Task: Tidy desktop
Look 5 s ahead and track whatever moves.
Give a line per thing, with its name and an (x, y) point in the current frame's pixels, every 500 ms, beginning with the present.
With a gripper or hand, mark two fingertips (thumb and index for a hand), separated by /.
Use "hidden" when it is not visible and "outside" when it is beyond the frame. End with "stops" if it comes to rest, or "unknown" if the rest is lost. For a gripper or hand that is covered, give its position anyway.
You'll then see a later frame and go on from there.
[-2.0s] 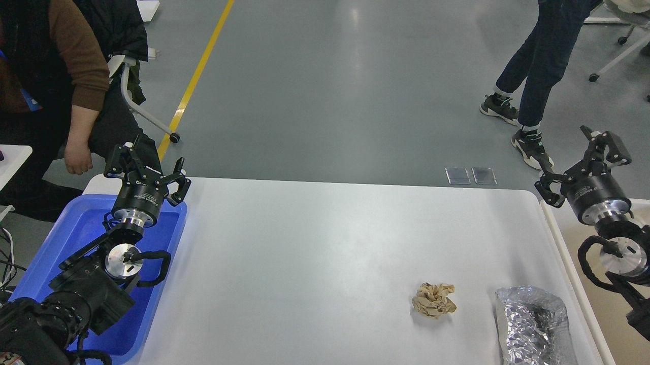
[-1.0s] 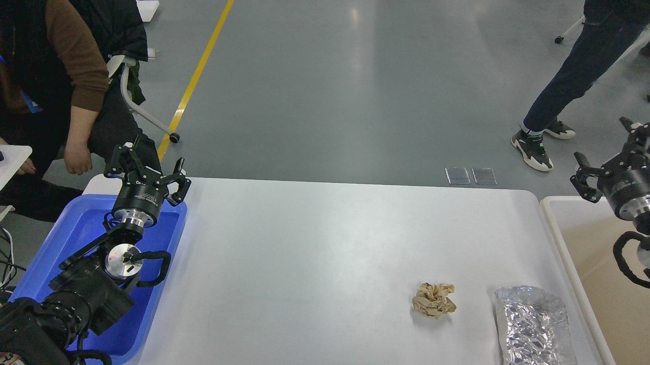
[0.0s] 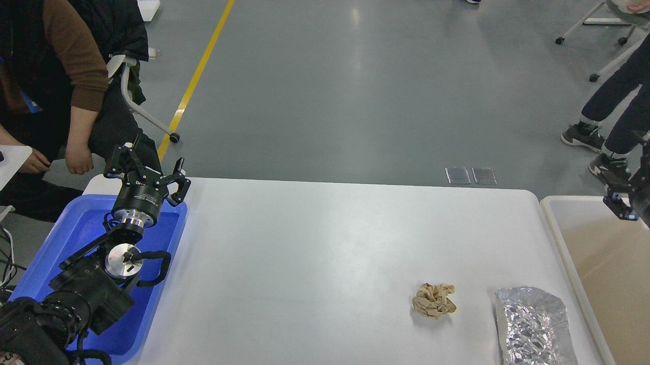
silver foil bag: (534, 331) (534, 331) (534, 331) (534, 331) (534, 331) (534, 331) (534, 331) (532, 332) (537, 318) (580, 264) (624, 180)
right gripper: (603, 172)/(640, 138) (599, 181)/(608, 173) (579, 257)/(582, 252) (560, 310)/(562, 304) (549, 331)/(551, 325) (542, 339)/(543, 333) (545, 340)/(546, 335) (551, 343)/(553, 340) (552, 323)/(554, 320) (594, 267)/(596, 263) (647, 193)/(648, 189)

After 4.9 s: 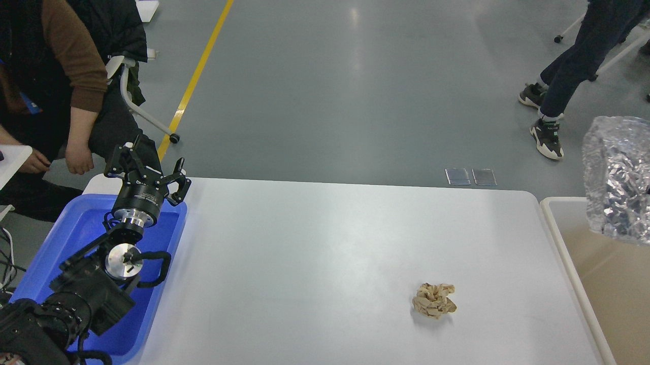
silver foil bag: (624, 180) hidden hidden hidden (646, 251) hidden hidden hidden hidden hidden hidden
human hand on the left: (50, 163)/(46, 170) (50, 163)/(46, 170) (50, 163)/(46, 170) (44, 151)/(43, 159) (36, 136)/(40, 145) outside outside outside outside outside outside

